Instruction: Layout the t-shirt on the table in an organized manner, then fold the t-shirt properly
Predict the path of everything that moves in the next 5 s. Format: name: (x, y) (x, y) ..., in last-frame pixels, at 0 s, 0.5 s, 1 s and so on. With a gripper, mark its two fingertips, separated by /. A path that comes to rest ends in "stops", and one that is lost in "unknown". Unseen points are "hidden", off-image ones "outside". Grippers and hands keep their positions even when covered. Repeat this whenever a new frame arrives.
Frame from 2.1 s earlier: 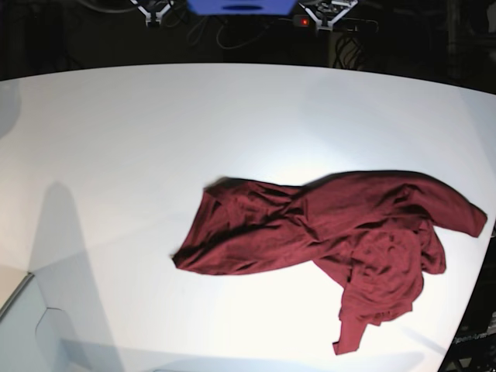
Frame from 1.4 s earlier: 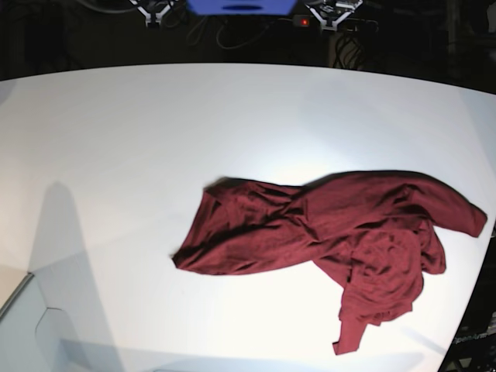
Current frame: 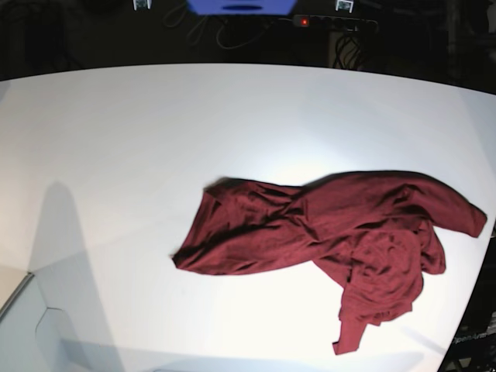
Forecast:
dark red t-shirt: (346, 236) (346, 236) (346, 236) (346, 236) (346, 236) (346, 236) (342, 234) (328, 228) (310, 221) (298, 216) (298, 216)
robot's left gripper: outside (359, 9)/(359, 9) (401, 45)/(401, 45) (428, 90)/(427, 90) (451, 119)/(448, 120) (494, 120)/(481, 131) outside/(485, 138) outside/(494, 163) outside/(494, 176) (474, 198)/(463, 213) (448, 197)/(432, 208)
robot's right gripper: outside outside (126, 44)/(125, 44) (146, 111)/(145, 111) (206, 174)/(200, 176) (241, 196)/(220, 204) (242, 202)/(222, 209) (213, 189)/(212, 189) (164, 180)/(162, 180) (155, 173)/(153, 174) (154, 173)/(152, 174)

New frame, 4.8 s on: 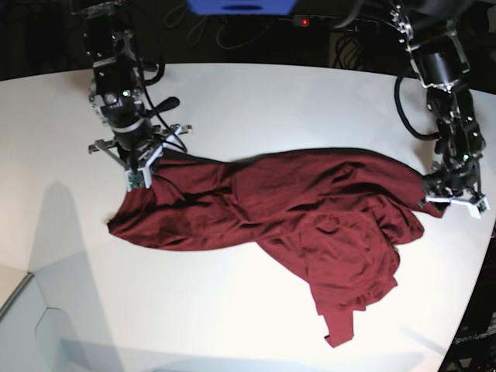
dark red t-shirt: (298, 216) (298, 216) (298, 215) (305, 212) (307, 208) stops
robot's left gripper: (453, 201)/(438, 213) (448, 194)/(432, 205) (445, 194)/(445, 195) outside outside outside outside outside stops
robot's right gripper: (155, 173)/(153, 173) (154, 173)/(152, 174) (154, 171)/(152, 172) (154, 161)/(153, 162) (155, 160)/(144, 161) (134, 194)/(116, 195) (184, 224)/(154, 235) (195, 232)/(168, 248) (192, 222)/(171, 235) (185, 219)/(176, 224) (166, 244)/(165, 244)

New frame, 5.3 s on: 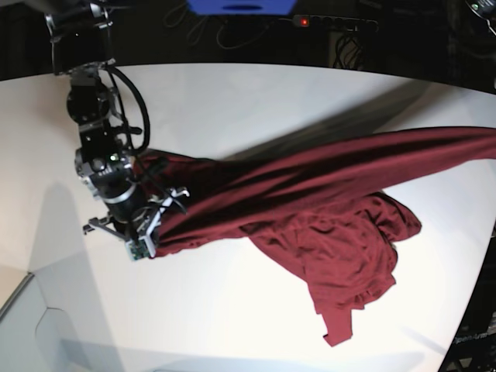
dark red t-shirt: (308, 205) (311, 201) (314, 198) (314, 197) (314, 197) (314, 197) (309, 205) (298, 233) (280, 256) (258, 255) (249, 235)
robot's left gripper: outside outside outside outside outside outside outside outside outside outside (485, 169)/(485, 170)
robot's right gripper: (154, 248)/(153, 248) (148, 197)/(146, 198) (148, 188)/(143, 190) (159, 184)/(133, 191) (156, 210)/(125, 218) (134, 215)/(122, 218) (108, 224)/(107, 224) (95, 287)/(93, 287) (70, 356)/(69, 356) (44, 305)/(43, 304) (51, 216)/(49, 216)

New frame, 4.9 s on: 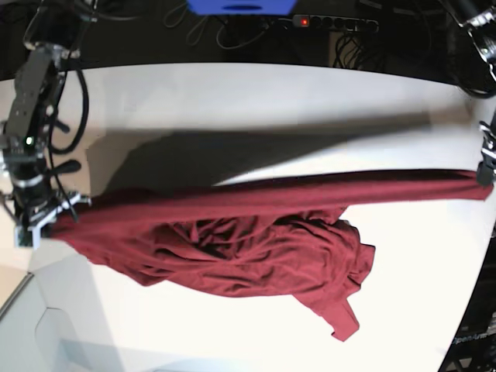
dark red t-shirt: (252, 239) (237, 222) (233, 205) stops
robot's left gripper: (486, 183)/(486, 184) (485, 163)/(484, 164) (465, 152)/(465, 153) (465, 175)/(463, 194) (374, 201)/(364, 219) (358, 204)/(344, 217) (357, 202)/(350, 207) (407, 213)/(407, 213) (362, 204)/(356, 208) (357, 201)/(340, 210) (360, 201)/(341, 209)
robot's right gripper: (46, 238)/(45, 238) (66, 174)/(64, 174) (68, 153)/(64, 153) (68, 146)/(45, 145) (74, 146)/(50, 144) (70, 147)/(46, 145) (70, 147)/(46, 145) (68, 148)/(45, 146) (68, 148)/(45, 146) stops

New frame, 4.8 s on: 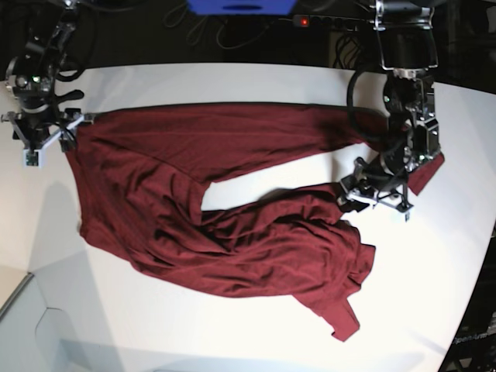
dark red t-shirt: (231, 202) (233, 202) (237, 201) (252, 194) (259, 187) (266, 184) (273, 181) (277, 179) (277, 179) (274, 178) (271, 177)
robot's left gripper: (358, 202)/(341, 211) (348, 205)/(339, 209) (383, 225)/(382, 225) (442, 192)/(441, 193) (459, 168)/(458, 169) (468, 166)/(467, 167) (473, 148)/(472, 149) (469, 136)/(457, 147) (474, 163)/(462, 178) (425, 264)/(408, 276) (391, 255)/(372, 262)
robot's right gripper: (68, 151)/(44, 149) (68, 152)/(44, 150) (70, 155)/(47, 153) (85, 150)/(62, 151) (81, 143)/(58, 144) (69, 150)/(46, 151) (74, 156)/(50, 157) (89, 157)/(65, 160) (103, 143)/(80, 149) (101, 129)/(78, 136) (97, 124)/(74, 130)

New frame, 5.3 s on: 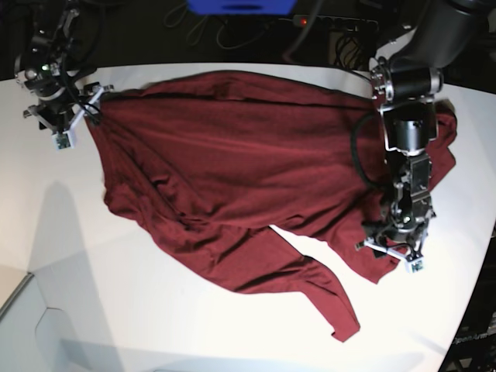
robot's left gripper: (398, 250)/(379, 257) (391, 251)/(383, 254) (384, 242)/(384, 242) (394, 254)/(388, 256) (399, 254)/(384, 260) (392, 241)/(377, 247) (385, 245)/(384, 245) (393, 260)/(393, 260) (394, 246)/(394, 246) (431, 195)/(431, 195) (434, 223)/(422, 228)

